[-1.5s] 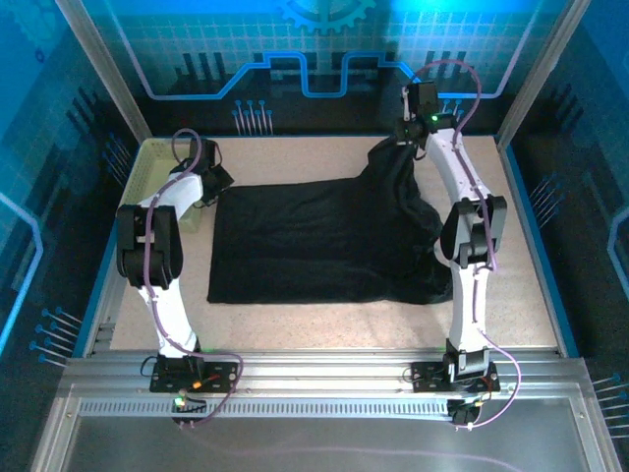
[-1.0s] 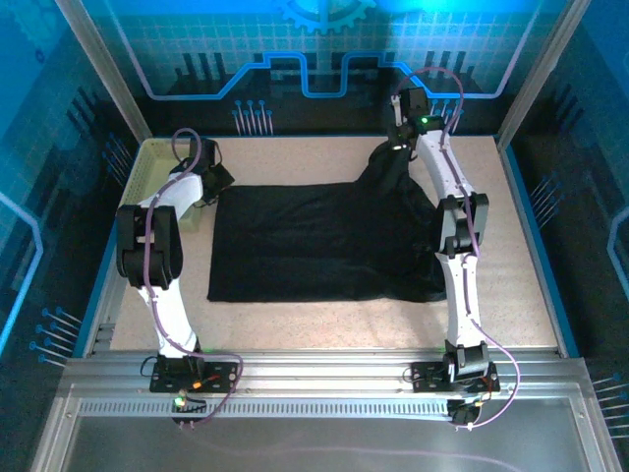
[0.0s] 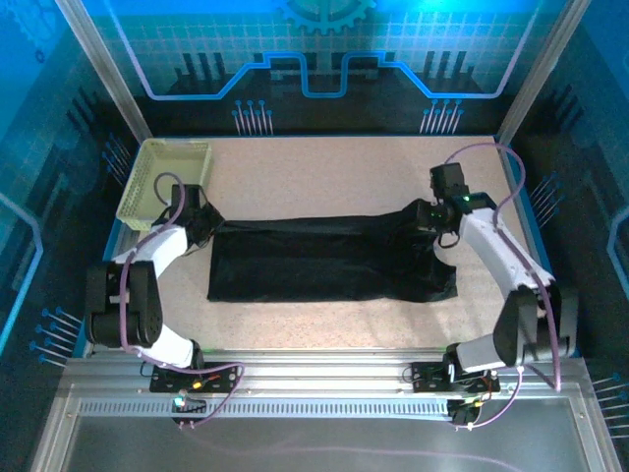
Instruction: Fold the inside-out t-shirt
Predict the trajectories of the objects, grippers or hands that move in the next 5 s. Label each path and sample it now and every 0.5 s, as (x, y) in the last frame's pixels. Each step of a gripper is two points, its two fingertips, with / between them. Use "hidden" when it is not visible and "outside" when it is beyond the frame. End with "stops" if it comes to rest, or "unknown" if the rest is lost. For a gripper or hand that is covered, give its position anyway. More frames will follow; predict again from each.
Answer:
black t-shirt: (335, 257) (333, 262) (332, 267) (332, 269) (332, 269) (334, 269) (336, 269) (337, 266) stops
robot's left gripper: (214, 222)/(215, 222) (206, 245)/(206, 245) (201, 276)/(210, 266) (208, 235)/(223, 221) (221, 270)/(233, 258) (212, 245)/(227, 229) (223, 249)/(234, 234) (217, 246)/(229, 229) (228, 263)/(243, 247) (228, 254)/(243, 237) (228, 250)/(244, 233)
robot's right gripper: (430, 221)/(431, 221) (434, 261)/(434, 261) (432, 281)/(443, 286) (400, 234)/(420, 239) (400, 251)/(415, 258) (408, 231)/(424, 238) (413, 226)/(425, 235) (422, 215)/(437, 224) (412, 256)/(427, 265) (427, 245)/(444, 255) (431, 246)/(455, 259)

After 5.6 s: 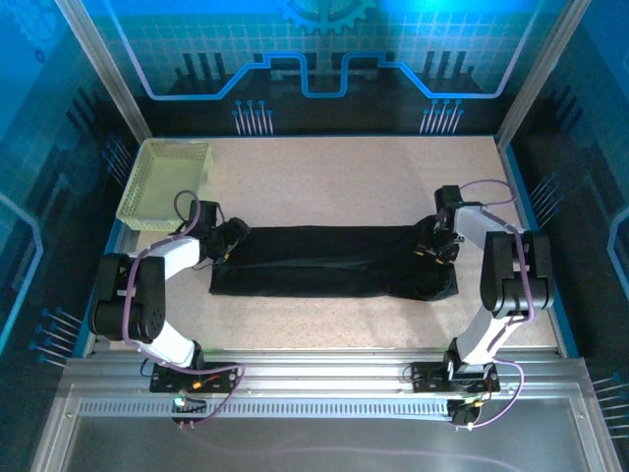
black t-shirt: (336, 261) (336, 260) (352, 256) (367, 251) (378, 250) (364, 251) (345, 255) (334, 256) (328, 257) stops
robot's left gripper: (229, 250)/(244, 232) (229, 249)/(245, 232) (233, 250)/(249, 233) (251, 249)/(269, 234) (281, 246)/(304, 235) (272, 256)/(295, 245) (272, 261)/(290, 251) (272, 261)/(289, 252) (271, 265)/(285, 256) stops
robot's right gripper: (421, 253)/(434, 259) (429, 252)/(430, 253) (439, 243)/(440, 244) (458, 228)/(459, 228) (470, 208)/(472, 209) (408, 205)/(409, 205) (343, 217)/(344, 217) (319, 230)/(320, 229) (303, 243)/(304, 242) (297, 241)/(298, 240) (293, 239)/(294, 238)

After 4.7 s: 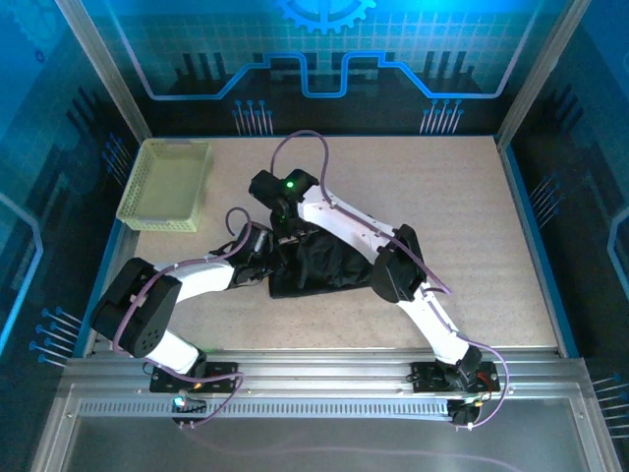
robot's left gripper: (271, 265)/(283, 257) (270, 265)/(284, 257) (242, 269)/(259, 256) (258, 246)/(276, 235) (244, 251)/(262, 238) (237, 257)/(254, 243) (310, 256)/(331, 252) (321, 266)/(340, 263) (264, 283)/(283, 275) (289, 239)/(306, 230) (277, 256)/(292, 247)
robot's right gripper: (296, 238)/(297, 238) (290, 241)/(293, 240) (277, 244)/(291, 242) (330, 239)/(345, 238) (294, 264)/(308, 260) (282, 272)/(296, 266) (338, 240)/(353, 239) (343, 240)/(357, 241) (350, 245)/(364, 246) (338, 210)/(352, 210) (368, 225)/(379, 228)

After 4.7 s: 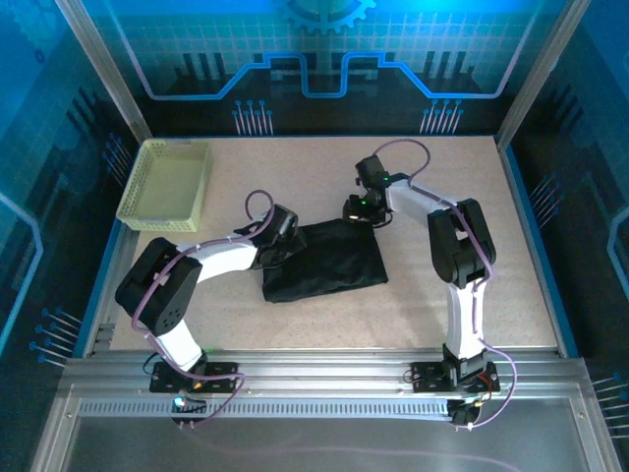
black t-shirt: (322, 260) (322, 261) (322, 262) (327, 261) (347, 254) (348, 255) (347, 259) (337, 274) (337, 274) (335, 274) (332, 274)
robot's left gripper: (284, 250)/(299, 241) (270, 256)/(287, 246) (282, 264)/(301, 255) (281, 265)/(299, 257) (298, 216)/(325, 211) (282, 256)/(303, 244) (299, 241)/(313, 234) (314, 227)/(330, 222) (317, 224)/(335, 219) (318, 224)/(331, 221) (319, 225)/(324, 223)
robot's right gripper: (348, 217)/(361, 219) (376, 229)/(387, 233) (343, 235)/(355, 235) (367, 276)/(379, 278) (359, 246)/(374, 248) (347, 201)/(363, 201) (362, 232)/(372, 233) (381, 241)/(394, 245) (380, 240)/(398, 246) (378, 243)/(391, 246) (364, 235)/(366, 235)

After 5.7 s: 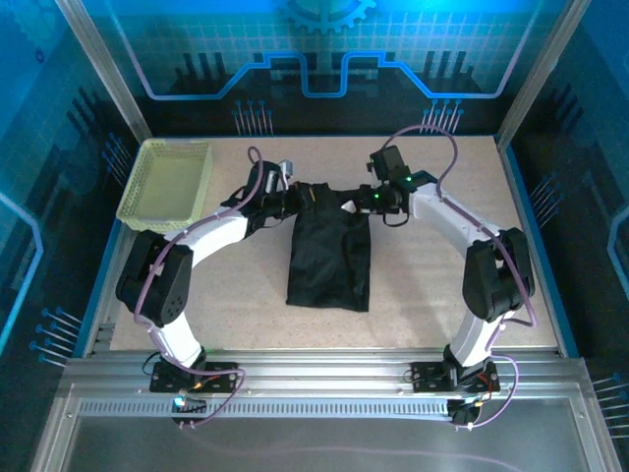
black t-shirt: (329, 248) (326, 190) (319, 208) (323, 263) (323, 230) (323, 230) (324, 244) (324, 253) (318, 241) (313, 237) (313, 237)
robot's left gripper: (310, 198)/(311, 197) (302, 144)/(303, 143) (298, 190)/(299, 189) (308, 263)/(309, 263) (299, 211)/(301, 210) (299, 133)/(301, 132) (300, 210)/(301, 210) (299, 262)/(301, 262) (284, 233)/(286, 233) (275, 230)/(277, 229) (249, 230)/(264, 221)
robot's right gripper: (364, 205)/(365, 205) (361, 143)/(362, 143) (356, 193)/(357, 192) (362, 248)/(363, 248) (360, 207)/(360, 207) (357, 129)/(358, 128) (358, 209)/(359, 208) (368, 250)/(368, 249) (345, 208)/(346, 208) (339, 206)/(340, 206) (338, 193)/(357, 188)

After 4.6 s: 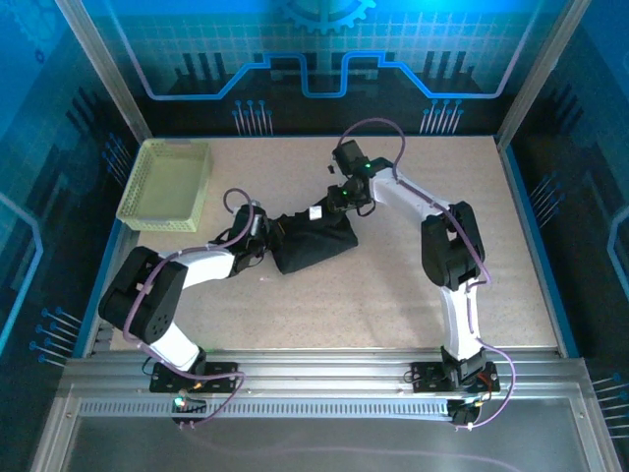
black t-shirt: (313, 237) (313, 237) (313, 237) (315, 235) (316, 235) (335, 222) (370, 198) (393, 184) (416, 171) (426, 165) (426, 165)
robot's left gripper: (273, 232)/(278, 230) (253, 222)/(268, 213) (276, 238)/(288, 230) (269, 233)/(286, 224) (279, 258)/(290, 252) (282, 254)/(296, 245) (235, 230)/(260, 213) (219, 239)/(247, 223) (202, 219)/(235, 210) (202, 229)/(236, 226) (208, 223)/(241, 225)
robot's right gripper: (334, 206)/(344, 204) (338, 194)/(355, 189) (317, 223)/(329, 221) (329, 211)/(350, 208) (338, 236)/(360, 234) (352, 232)/(355, 233) (429, 180)/(431, 180) (448, 172)/(466, 175) (428, 176)/(463, 180) (410, 231)/(443, 229) (410, 224)/(444, 220)

